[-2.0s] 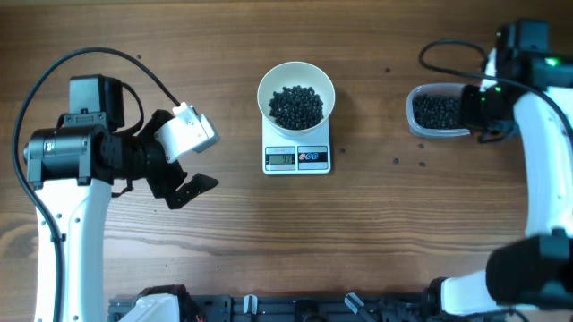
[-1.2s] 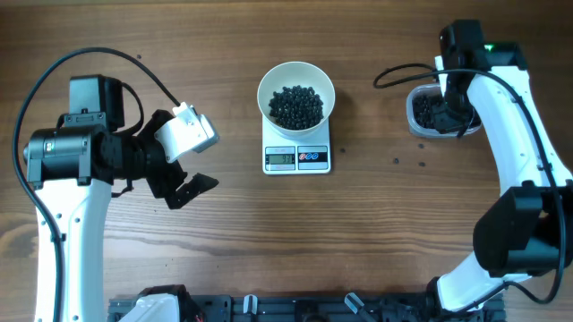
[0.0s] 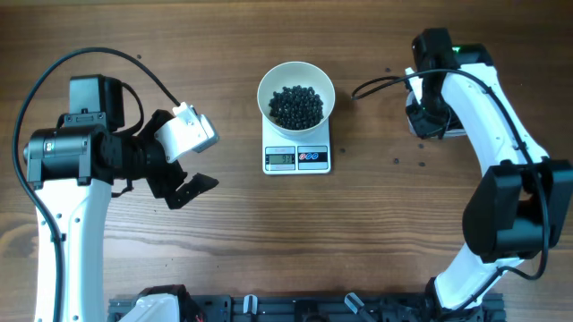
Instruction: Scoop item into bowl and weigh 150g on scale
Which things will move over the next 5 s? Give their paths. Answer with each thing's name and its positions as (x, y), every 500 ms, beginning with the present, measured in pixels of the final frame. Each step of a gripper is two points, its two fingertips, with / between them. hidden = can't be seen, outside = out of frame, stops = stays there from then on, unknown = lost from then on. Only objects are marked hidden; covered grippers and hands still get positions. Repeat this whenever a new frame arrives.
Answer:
pink scoop: hidden hidden (447, 117) (444, 119) (447, 118) (450, 117) (457, 115) (454, 108) (453, 94) (438, 79) (419, 64)
robot's right gripper: (436, 131)/(437, 131) (435, 136)/(436, 136) (447, 136)/(448, 136) (441, 141)/(442, 141) (442, 143)/(443, 143) (452, 142)/(452, 143) (458, 138)/(458, 138) (456, 135)/(456, 135) (456, 121)/(456, 121) (456, 106)/(456, 106) (422, 100)/(422, 101)

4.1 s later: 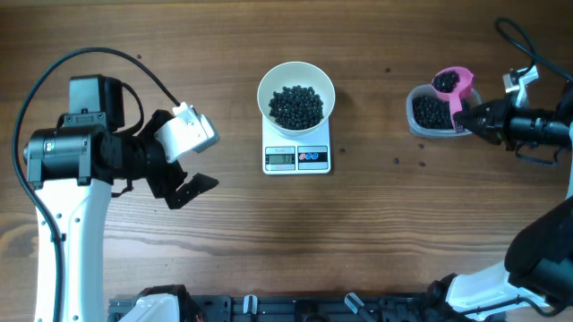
pink scoop: (453, 90) (434, 76) (406, 66) (344, 77) (327, 79) (323, 79) (321, 77) (316, 79) stops
robot's right gripper: (455, 117)/(456, 118) (454, 104)/(455, 104) (409, 100)/(409, 100) (352, 111)/(353, 111) (338, 116)/(339, 116) (338, 114)/(338, 114) (337, 111)/(338, 110) (334, 114)/(334, 113) (337, 114)/(337, 113) (338, 114)/(338, 113) (341, 112)/(342, 112)

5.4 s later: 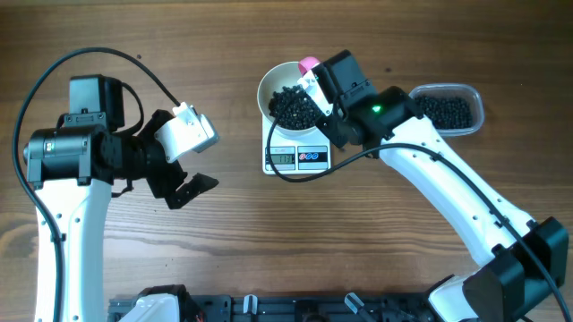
pink scoop: (313, 77) (313, 74) (312, 72) (352, 75) hidden hidden hidden (433, 115) (435, 117) (436, 115) (445, 115)
robot's right gripper: (339, 111)/(339, 110) (340, 109)/(340, 109) (337, 105)/(337, 105) (343, 103)/(344, 103) (445, 125)/(446, 125) (454, 134)/(455, 134) (437, 137)/(438, 137) (433, 138)/(433, 138) (436, 140)/(436, 140) (438, 136)/(439, 137) (451, 136)/(452, 136)

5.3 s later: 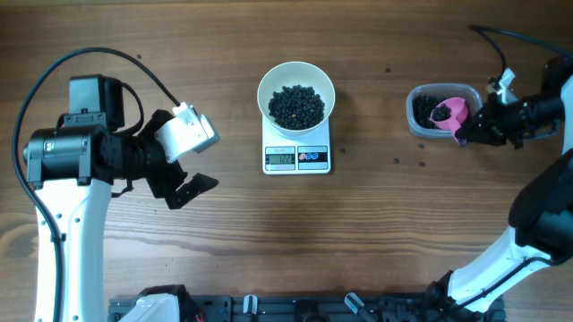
pink scoop: (450, 115) (406, 107) (359, 99) (311, 90) (306, 89) (306, 84) (304, 81) hidden hidden hidden (335, 64)
robot's right gripper: (458, 136)/(458, 136) (451, 116)/(452, 116) (382, 105)/(383, 105) (326, 118)/(327, 118) (326, 116)/(327, 116) (332, 111)/(332, 111) (325, 110)/(325, 110) (326, 109)/(327, 108) (327, 108)/(327, 108) (334, 103)/(335, 103) (348, 100)/(349, 99)

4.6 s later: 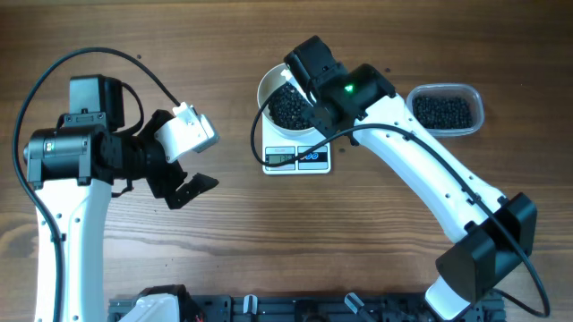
pink scoop: hidden (335, 64) hidden hidden hidden (438, 118) (446, 118) (441, 122) stops
robot's right gripper: (335, 103)/(335, 103) (353, 100)/(353, 99) (454, 124)/(455, 124) (454, 141)/(455, 141) (443, 140)/(444, 140) (437, 141)/(438, 141) (449, 138)/(449, 138) (439, 143)/(440, 143) (441, 122)/(442, 122) (436, 140)/(437, 140) (442, 145)/(443, 145)

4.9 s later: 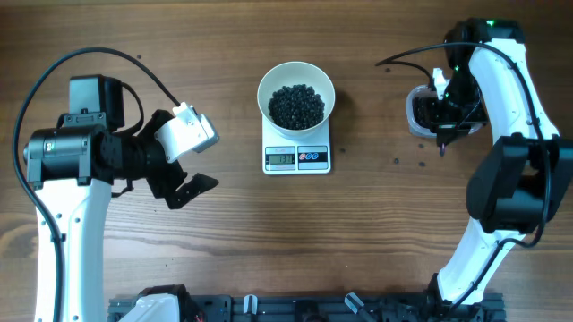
pink scoop: (441, 121) (434, 122) (424, 115) (426, 112) (426, 114) (423, 113) (426, 110) (431, 107) (428, 108) (436, 106) (443, 104)
robot's right gripper: (442, 144)/(442, 144) (433, 148)/(434, 148) (425, 133)/(426, 133) (433, 130)/(433, 130) (428, 136)/(429, 136) (417, 134)/(417, 135) (422, 132)/(422, 132) (427, 128)/(427, 128) (420, 134)/(421, 135) (423, 131)/(424, 131) (447, 130)/(447, 130)

